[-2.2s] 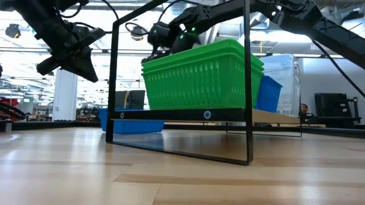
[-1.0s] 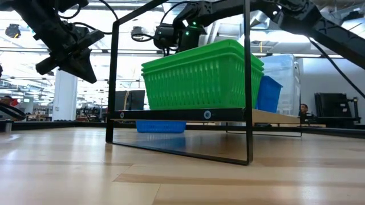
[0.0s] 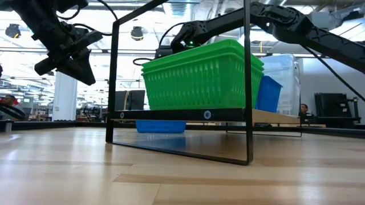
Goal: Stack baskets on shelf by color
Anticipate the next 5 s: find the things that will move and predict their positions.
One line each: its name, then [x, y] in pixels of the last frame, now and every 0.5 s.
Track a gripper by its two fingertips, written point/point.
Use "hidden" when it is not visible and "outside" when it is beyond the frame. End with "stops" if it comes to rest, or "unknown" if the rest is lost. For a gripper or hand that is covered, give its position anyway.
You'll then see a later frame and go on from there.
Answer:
blue plastic basket: [161, 120] [164, 120] hidden hidden [200, 5] [219, 9] [246, 19] [222, 45] [230, 66] [234, 70] [233, 73]
robot's left gripper: [92, 84]/[94, 83] [91, 85]/[93, 84] [91, 84]/[93, 83] [93, 84]/[95, 83] [93, 84]/[95, 83] [95, 83]/[97, 82] [96, 82]/[98, 81] [100, 80]/[102, 78] [102, 78]/[104, 76] [105, 76]/[107, 74] [105, 76]/[107, 74]
robot's right gripper: [181, 118]/[191, 117] [180, 115]/[180, 115] [191, 56]/[191, 56] outside outside outside [283, 9]/[283, 9] [249, 30]/[250, 30] [263, 49]/[264, 49] [261, 52]/[263, 52] [255, 51]/[265, 52]

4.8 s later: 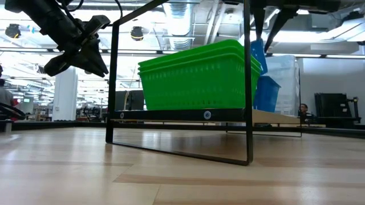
blue plastic basket: [233, 71] [235, 78] [237, 85] [238, 91] stops
blue plastic basket: hidden hidden hidden hidden hidden hidden hidden hidden [21, 55] [67, 44] [103, 46]
robot's left gripper: [105, 76]/[107, 74] [105, 76]/[107, 74] [101, 77]/[103, 75] [15, 87]/[13, 77] outside outside outside outside outside [29, 58]/[29, 58] [88, 59]/[88, 59]
robot's right gripper: [258, 51]/[265, 52] [247, 48]/[263, 52] [243, 27]/[263, 34] [257, 26]/[275, 32] [281, 12]/[294, 18] [278, 7]/[290, 14] [279, 7]/[291, 13] [279, 7]/[290, 13] [257, 6]/[266, 14] outside/[212, 6] [165, 9]/[174, 20]

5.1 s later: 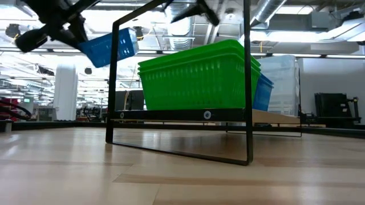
blue plastic basket: [109, 47] [129, 42] [135, 41] [140, 44] [143, 44] [148, 43] [154, 42] [176, 36] [226, 32] [236, 52] [234, 56]
robot's left gripper: [93, 56]/[93, 56] [114, 47]/[114, 47] [118, 47]/[118, 47] [122, 52]/[122, 52] [130, 46]/[130, 46] [134, 44]/[134, 44] [134, 45]/[145, 34] [134, 14]/outside [126, 4]/outside [128, 7]/outside [128, 8]/outside
robot's right gripper: [163, 13]/[172, 24] [155, 18]/[164, 28] [158, 23]/[166, 32] [156, 21]/[164, 30] [161, 27]/[168, 35] [167, 34]/[168, 35] [168, 36]/[168, 36] [185, 39]/[185, 39] [231, 28]/[231, 28] [238, 51]/[239, 51] [237, 56]/[237, 57]

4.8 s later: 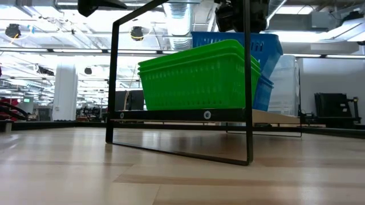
blue plastic basket: [236, 54] [232, 59] [232, 61] [232, 67] [233, 65] [230, 72] [237, 85] stops
robot's left gripper: [128, 7]/outside [128, 8]/outside [128, 8]/outside [128, 8]/outside [128, 8]/outside [128, 8]/outside [128, 7]/outside outside outside outside [89, 24]/outside
robot's right gripper: [238, 56]/[238, 56] [234, 57]/[235, 58] [234, 57]/[235, 59] [235, 56]/[236, 60] [236, 55]/[237, 58] [236, 52]/[238, 59] [226, 27]/[230, 43] outside outside outside outside/[285, 11]

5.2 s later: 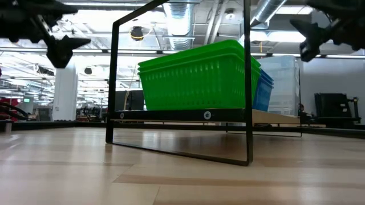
robot's left gripper: [90, 39]/[78, 11] [89, 47]/[75, 24] [94, 55]/[83, 34] stops
robot's right gripper: outside/[290, 19] [313, 36]/[295, 56] [324, 30]/[300, 49] [324, 32]/[300, 49] stops

